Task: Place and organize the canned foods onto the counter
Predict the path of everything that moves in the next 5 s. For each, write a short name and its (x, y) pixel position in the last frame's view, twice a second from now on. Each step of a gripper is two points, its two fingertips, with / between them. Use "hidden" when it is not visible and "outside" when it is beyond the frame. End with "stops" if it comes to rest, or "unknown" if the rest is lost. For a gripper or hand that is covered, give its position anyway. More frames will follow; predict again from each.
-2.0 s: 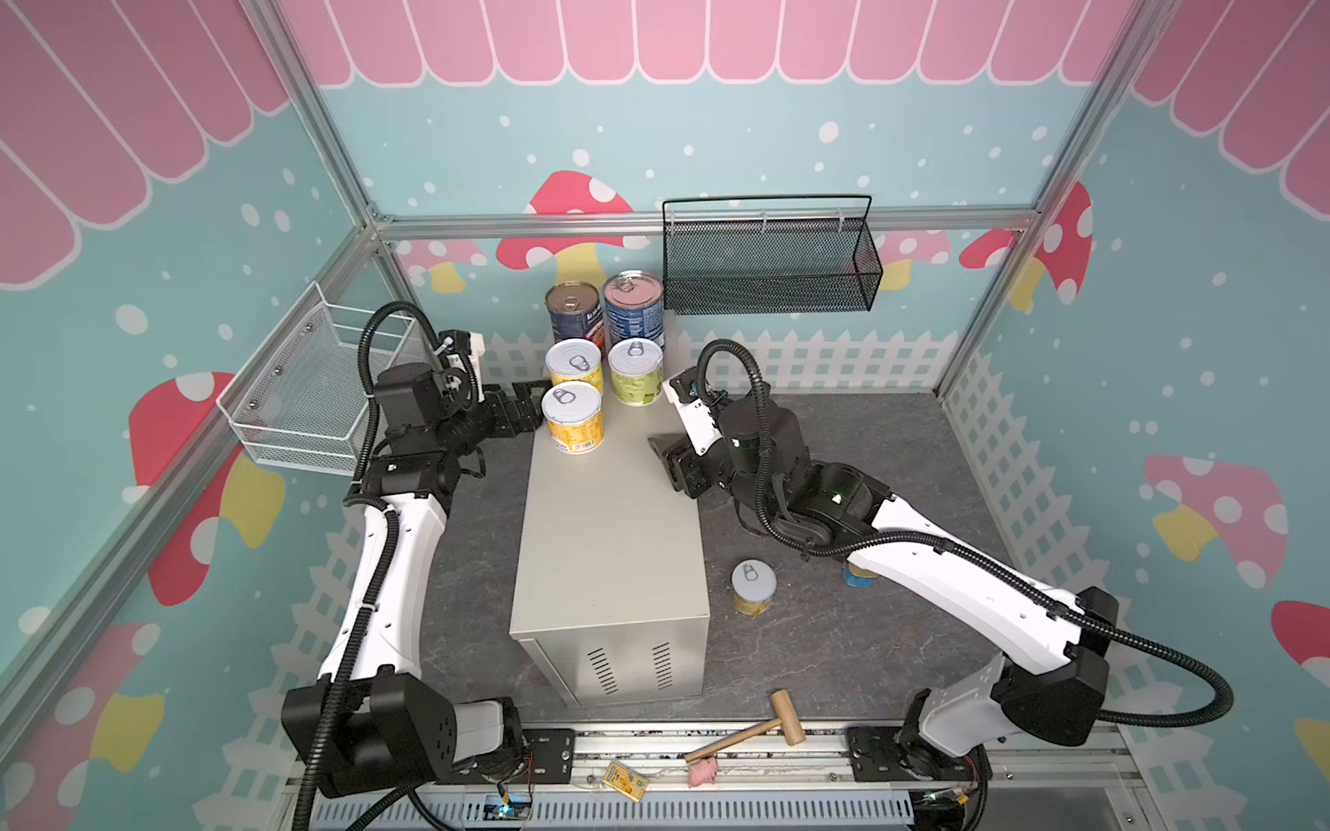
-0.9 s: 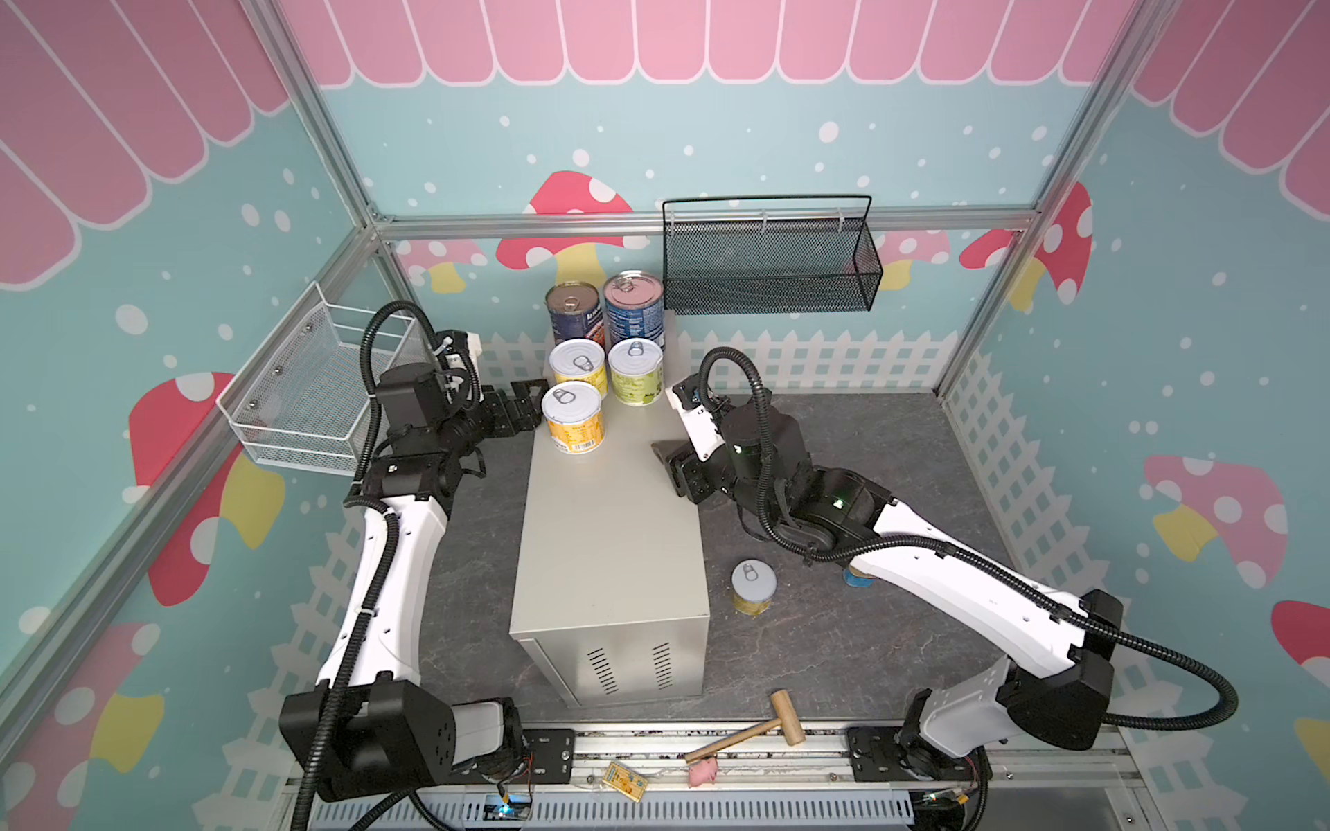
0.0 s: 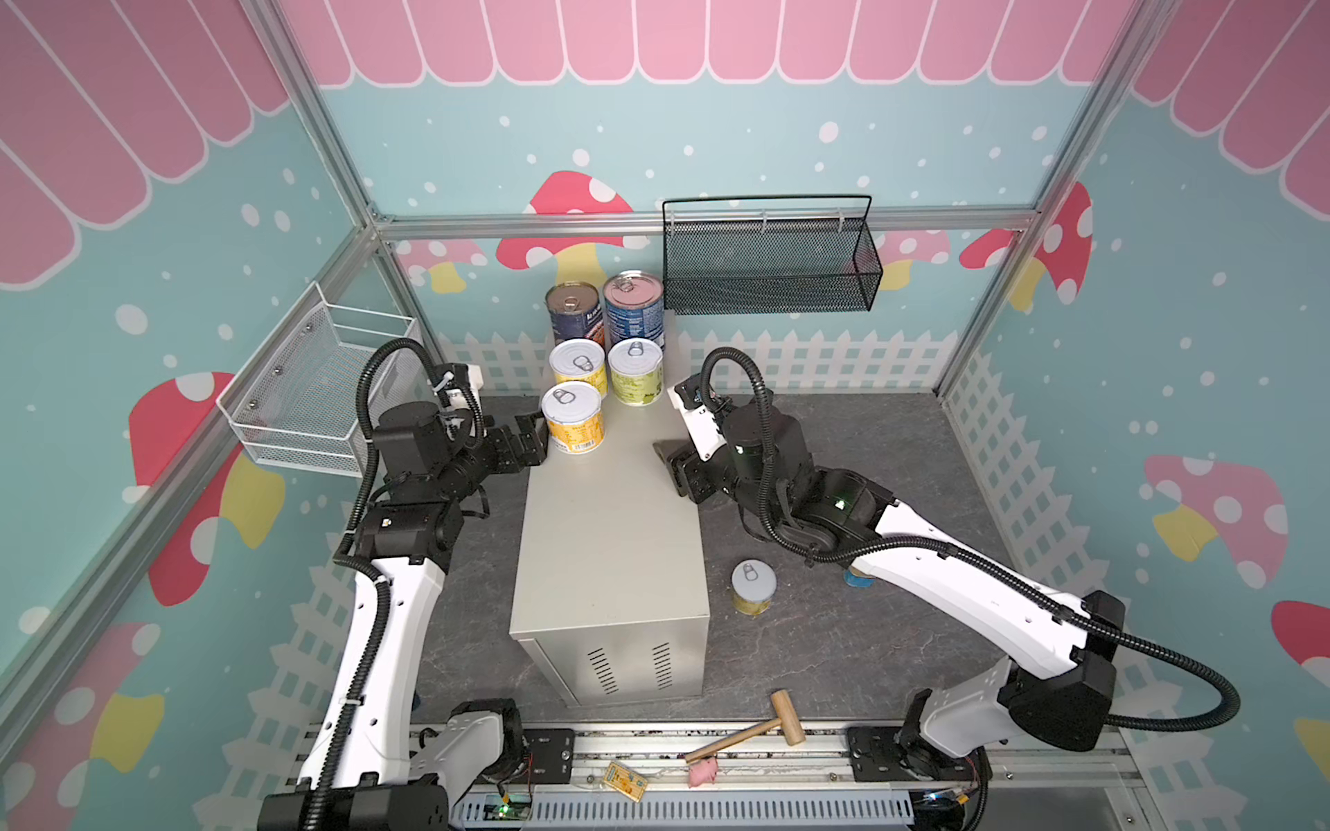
robot's left gripper: (494, 419)/(549, 415) (495, 420)/(550, 416) (494, 419)/(550, 415) (492, 419)/(549, 415) (494, 419)/(550, 416) (494, 420)/(551, 416) (493, 420)/(550, 416) (464, 429)/(526, 417) (436, 453)/(509, 444) (475, 490)/(543, 502) (485, 495)/(551, 508)
robot's right gripper: (656, 446)/(694, 421) (657, 446)/(695, 420) (657, 446)/(695, 420) (657, 446)/(695, 420) (657, 446)/(695, 420) (657, 446)/(695, 420) (656, 446)/(695, 420) (672, 439)/(732, 406) (771, 477)/(833, 465) (761, 588)/(811, 571) (729, 601)/(776, 583)

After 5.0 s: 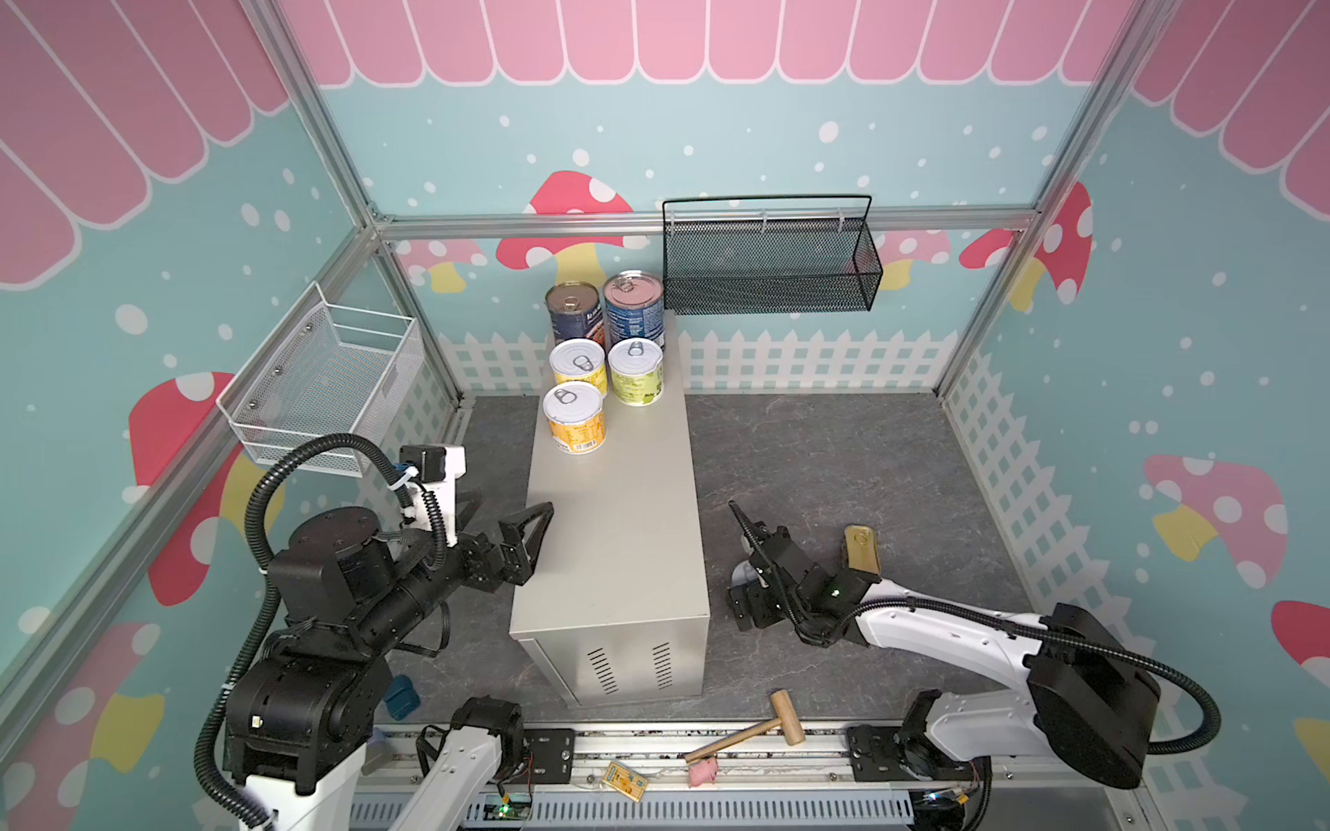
yellow can with white pull-tab lid: (752, 588) (752, 588) (752, 588) (754, 587) (754, 586) (754, 586) (754, 586) (752, 584) (746, 511) (744, 428) (702, 427)
robot's left gripper: (485, 495)/(551, 508) (534, 498)/(586, 525) (588, 502)/(629, 542) (668, 506)/(719, 565) (673, 502)/(724, 566) (650, 508)/(701, 574) (651, 514)/(701, 579) (645, 516)/(694, 581) (616, 511)/(668, 576) (571, 509)/(627, 569) (546, 511)/(606, 567)
robot's right gripper: (729, 601)/(776, 583) (725, 596)/(772, 579) (725, 595)/(771, 578) (729, 595)/(773, 580) (740, 587)/(778, 572) (734, 580)/(778, 558) (735, 603)/(780, 584) (731, 586)/(767, 571) (725, 514)/(763, 492) (725, 437)/(765, 401) (685, 440)/(719, 400)

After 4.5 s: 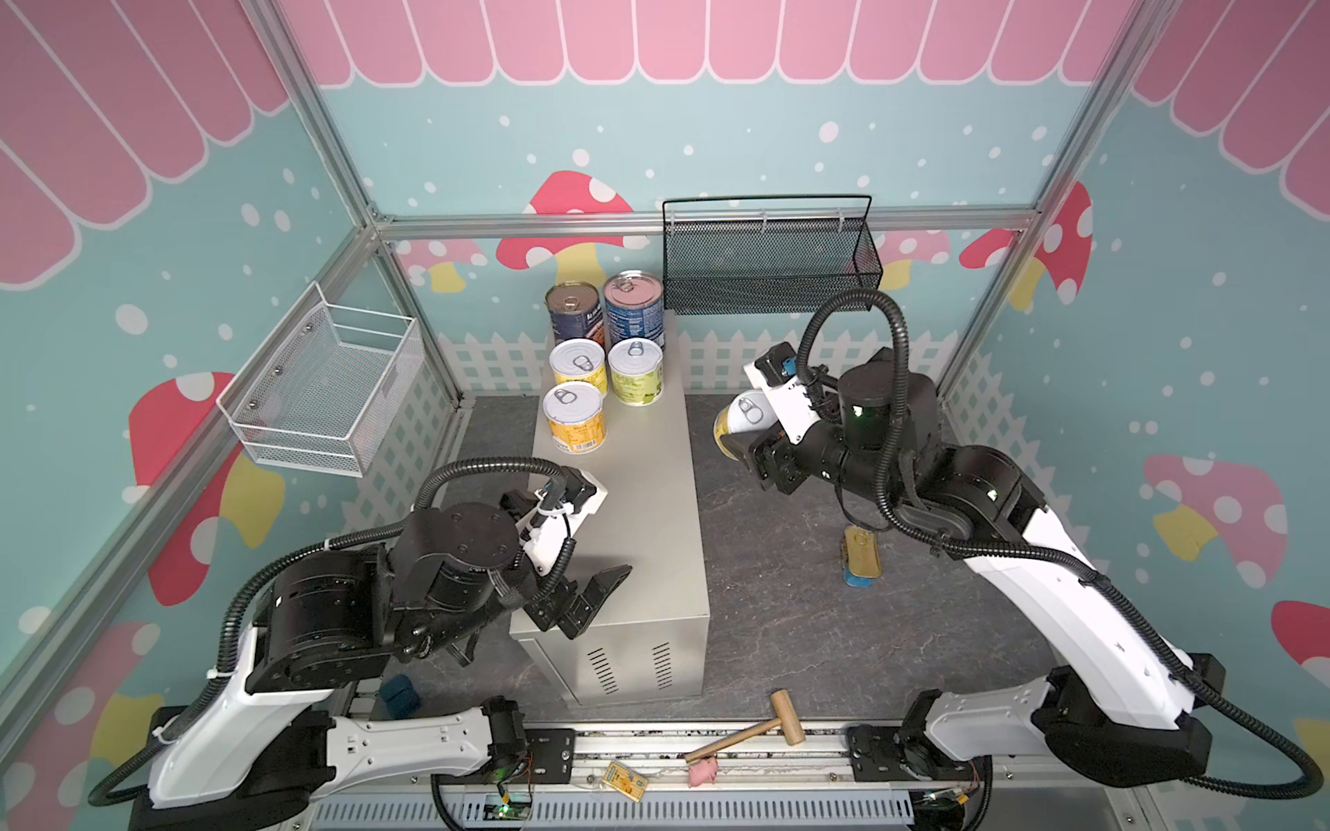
yellow can with white pull-tab lid: (744, 428) (702, 427) (661, 426) (648, 426) (646, 426) (648, 426) (643, 423) stops
robot's left gripper: (571, 509)/(627, 569) (546, 511)/(606, 567) (514, 486)/(585, 531) (512, 472)/(586, 516) (507, 472)/(582, 509) (515, 479)/(587, 518) (524, 478)/(594, 521) (522, 477)/(592, 520) (519, 475)/(590, 518) (519, 476)/(590, 519) (556, 484)/(617, 539)
robot's right gripper: (725, 437)/(765, 401) (685, 440)/(719, 400) (641, 438)/(671, 401) (625, 436)/(656, 396) (622, 436)/(658, 391) (634, 449)/(672, 404) (627, 435)/(660, 399) (625, 427)/(658, 394) (622, 421)/(656, 389) (620, 426)/(662, 386) (718, 422)/(774, 393)

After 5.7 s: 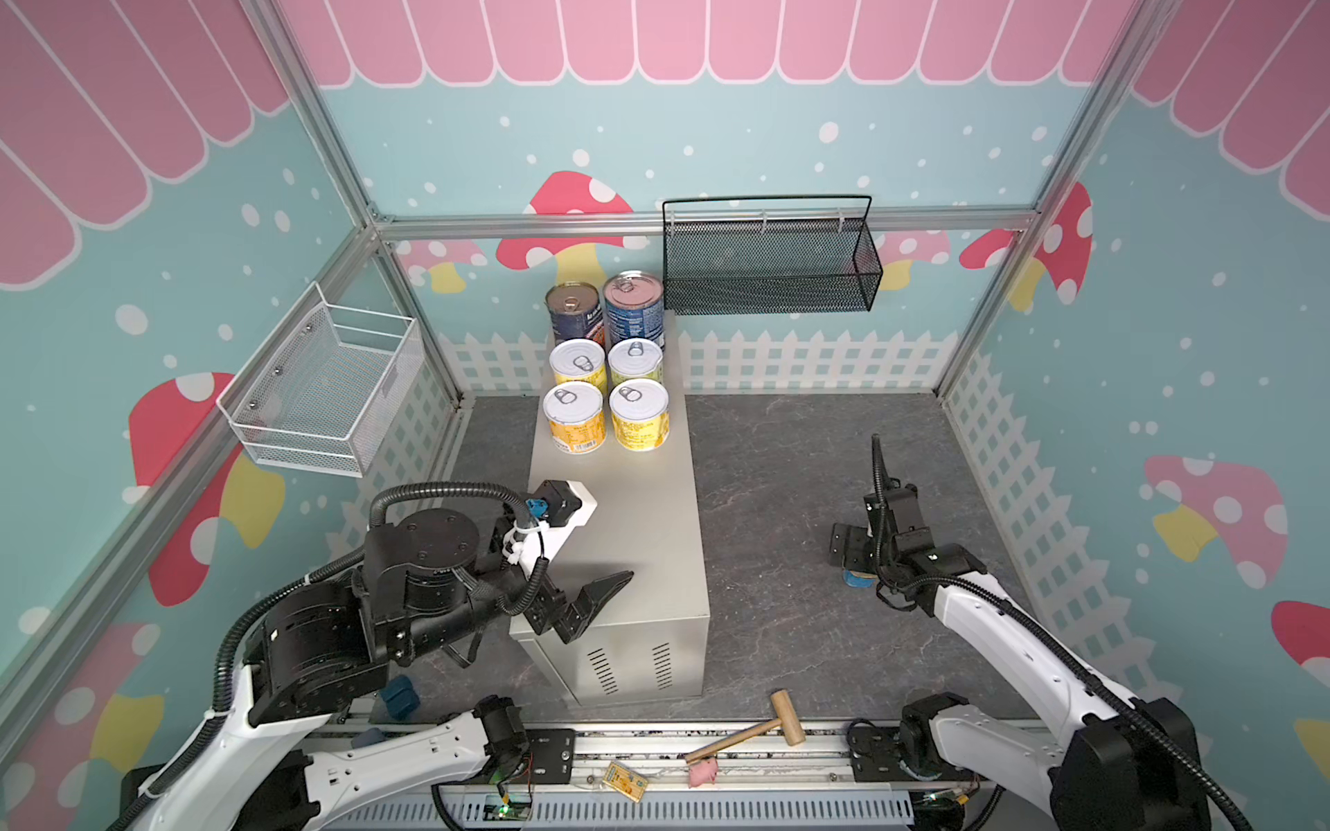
blue Spam can with gold lid: (860, 557) (856, 557) (858, 559) (849, 512) (840, 466) (831, 420) (762, 455) (665, 477) (650, 476) stops
robot's left gripper: (581, 508)/(630, 574) (583, 509)/(631, 575) (590, 508)/(639, 573) (592, 506)/(641, 572) (563, 494)/(619, 554) (535, 490)/(597, 546) (515, 492)/(579, 546) (499, 498)/(565, 551) (488, 503)/(555, 555) (511, 503)/(575, 557) (545, 488)/(609, 538)
robot's right gripper: (835, 540)/(889, 549) (839, 553)/(884, 565) (839, 551)/(873, 558) (841, 542)/(870, 545) (827, 461)/(857, 454) (817, 427)/(838, 399) (753, 472)/(759, 431) (652, 495)/(658, 457) (629, 488)/(638, 448) (631, 499)/(646, 445) (668, 505)/(690, 449)

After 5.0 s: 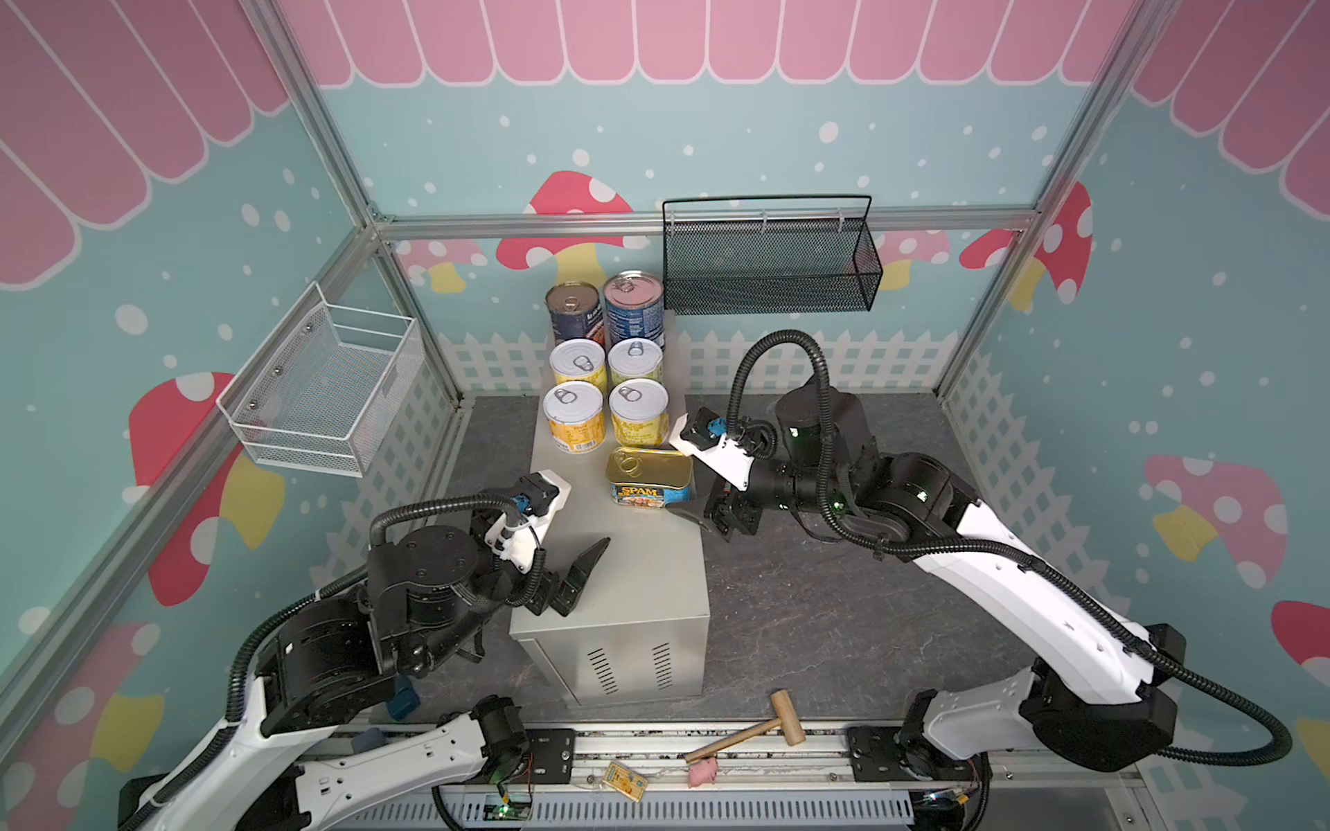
robot's left gripper: (544, 490)/(607, 540) (553, 476)/(619, 519) (543, 467)/(609, 503) (542, 455)/(607, 482) (544, 448)/(608, 472) (547, 441)/(611, 463) (549, 439)/(612, 460) (551, 438)/(613, 459) (548, 436)/(611, 455) (538, 442)/(602, 462) (497, 472)/(568, 491)
robot's right gripper: (668, 506)/(690, 450) (662, 498)/(688, 448) (662, 490)/(690, 442) (662, 490)/(690, 442) (663, 489)/(690, 442) (661, 488)/(688, 441) (655, 488)/(682, 442) (651, 487)/(679, 441) (651, 484)/(680, 439) (659, 493)/(688, 444) (706, 509)/(743, 450)

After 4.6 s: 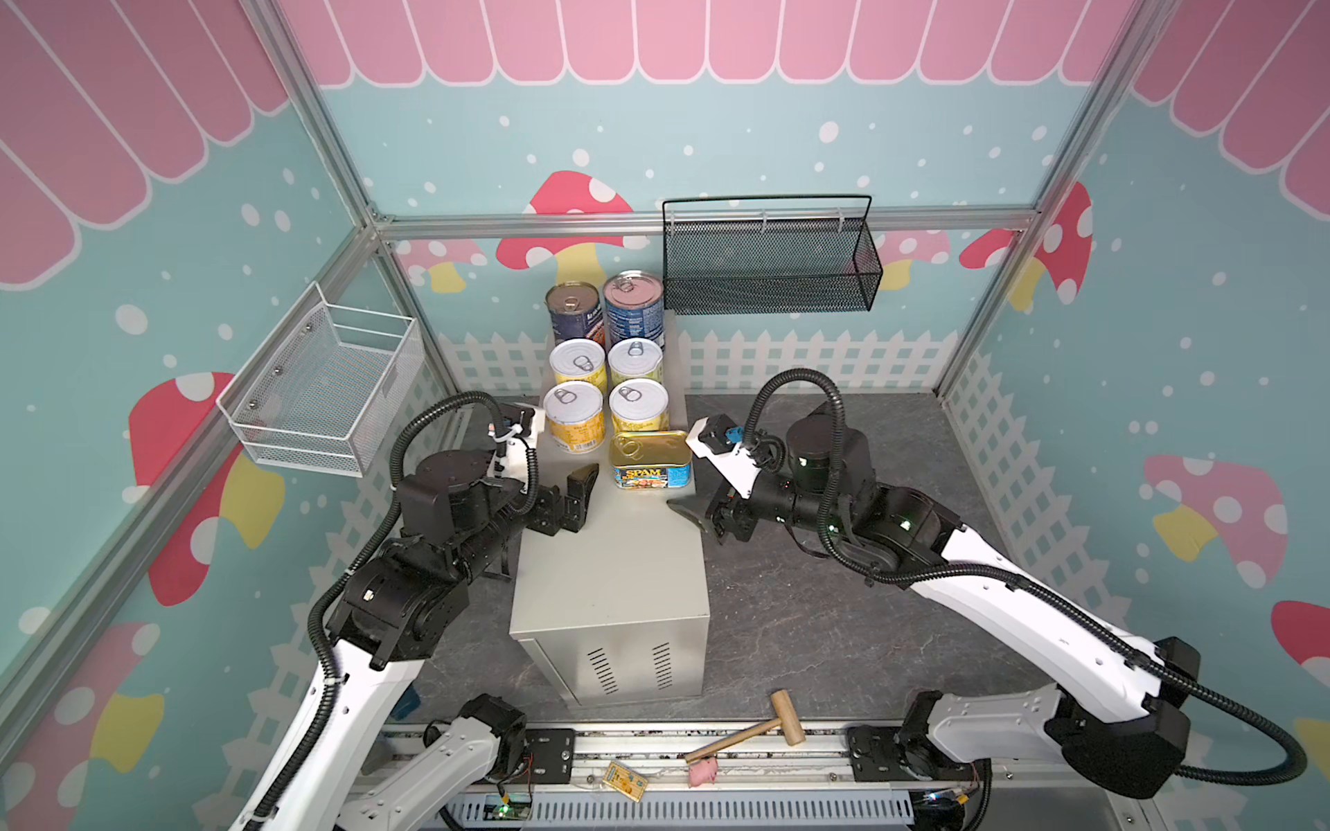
robot's left gripper: (530, 448)/(596, 468) (479, 476)/(553, 492) (419, 478)/(500, 470) (425, 476)/(493, 457) (459, 502)/(517, 485) (476, 516)/(529, 500) (494, 501)/(546, 488) stops
robot's right gripper: (670, 503)/(698, 453) (713, 491)/(757, 440) (758, 439)/(816, 414) (802, 452)/(856, 441) (810, 500)/(862, 491) (828, 520)/(881, 511) (850, 509)/(908, 507) (863, 506)/(921, 507) stops

